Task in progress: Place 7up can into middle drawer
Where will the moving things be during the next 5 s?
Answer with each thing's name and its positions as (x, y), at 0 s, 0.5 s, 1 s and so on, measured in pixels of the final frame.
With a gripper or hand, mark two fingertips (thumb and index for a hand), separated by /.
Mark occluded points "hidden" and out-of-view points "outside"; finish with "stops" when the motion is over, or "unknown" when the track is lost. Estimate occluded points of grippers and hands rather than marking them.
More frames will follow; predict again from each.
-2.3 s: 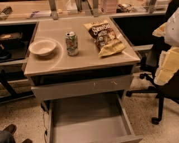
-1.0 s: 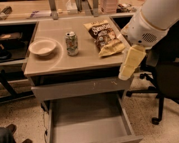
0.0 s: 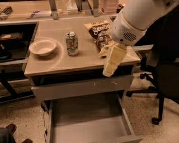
robot gripper with yellow fingers: (107, 74)/(107, 33) (100, 67)/(105, 32) (93, 55)/(99, 30) (87, 55)/(94, 28) (80, 54)/(88, 27) (73, 54)/(82, 28) (67, 54)/(77, 32) (64, 54)/(73, 33) (65, 50)/(69, 40) (65, 49)/(68, 41) (68, 50)/(71, 43)

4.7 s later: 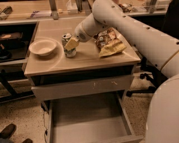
green and silver 7up can: (69, 46) (74, 48) (82, 54) (87, 65) (87, 75) (86, 81) (82, 97) (80, 103) (78, 108) (80, 117) (84, 121)
robot gripper with yellow fingers: (65, 49)/(68, 42) (70, 51)/(73, 43) (77, 58)/(81, 49) (81, 70)/(84, 62) (81, 79)/(84, 71) (81, 84)/(83, 77) (77, 100)/(79, 94) (75, 105)/(78, 99) (73, 109)/(76, 104) (75, 119)/(78, 114) (79, 122)/(83, 117)
human hand: outside outside outside outside outside outside (1, 105)/(3, 107) outside outside (3, 109)/(7, 112) outside

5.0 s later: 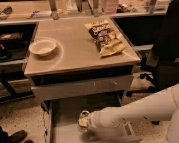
green and silver 7up can: (84, 121) (84, 119) (85, 123) (89, 117) (91, 113) (91, 111) (91, 112) (91, 113) (91, 114) stops
robot gripper with yellow fingers: (79, 122)/(83, 117) (79, 119)/(83, 114) (80, 123)/(84, 118) (84, 118)/(91, 113) (85, 113)/(94, 109) (86, 111)/(95, 108) (85, 111)/(96, 109) (85, 112)/(96, 110) (85, 113)/(96, 112) stops
human hand: outside outside outside outside (0, 99)/(2, 101) (1, 98)/(4, 100) (1, 99)/(6, 102) (3, 101)/(7, 104) (4, 103)/(9, 106) (5, 104)/(10, 107) outside

